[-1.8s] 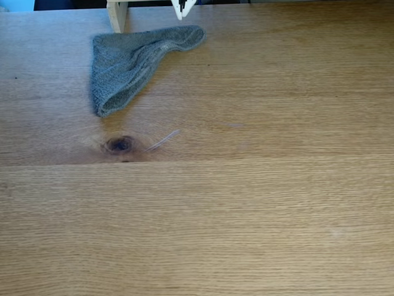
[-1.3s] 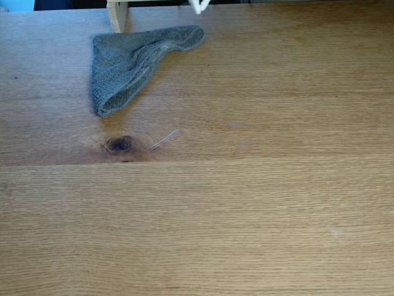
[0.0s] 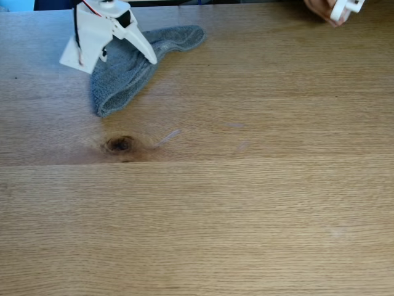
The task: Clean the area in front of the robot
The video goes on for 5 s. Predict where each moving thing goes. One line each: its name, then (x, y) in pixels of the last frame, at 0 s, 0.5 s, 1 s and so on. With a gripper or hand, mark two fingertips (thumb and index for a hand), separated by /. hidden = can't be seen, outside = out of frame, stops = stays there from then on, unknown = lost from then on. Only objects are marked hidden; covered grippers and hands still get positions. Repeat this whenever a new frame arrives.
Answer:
gray cloth: (134, 62) (135, 65) (136, 68) (137, 72) (225, 69) (259, 88) (256, 110) (208, 142) (198, 158) (233, 154) (269, 151)
white robot gripper: (104, 62)/(155, 64) (108, 65)/(147, 67) (111, 68)/(140, 70) (115, 71)/(133, 73) (204, 67)/(222, 61) (241, 89)/(258, 80) (238, 117)/(255, 107) (185, 148)/(204, 143) (173, 163)/(193, 159) (212, 161)/(231, 154) (251, 159)/(269, 149)
human hand: (336, 26)/(343, 20) outside outside outside outside outside outside (376, 96)/(393, 123) outside outside outside

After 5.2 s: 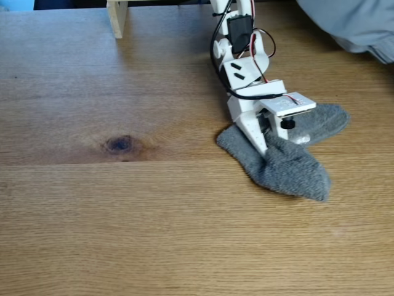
gray cloth: (283, 149) (197, 142) (177, 125) (275, 120) (264, 148) (201, 147) (151, 142) (148, 116) (145, 90) (86, 60) (76, 72)
white robot gripper: (266, 158)/(284, 147) (175, 143)/(193, 141) (156, 123)/(173, 124) (259, 121)/(277, 114) (248, 152)/(266, 144) (180, 147)/(199, 145) (126, 138)/(145, 140) (125, 108)/(144, 109) (124, 78)/(143, 79) (60, 52)/(78, 55) (54, 57)/(77, 65)

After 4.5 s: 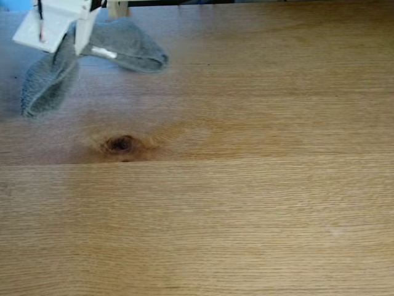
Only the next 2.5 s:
gray cloth: (86, 60) (76, 72) (76, 78) stops
white robot gripper: (60, 52)/(78, 55) (54, 57)/(77, 65) (71, 58)/(98, 66) (148, 47)/(161, 47) (192, 37)/(196, 34) (188, 33)/(191, 30)

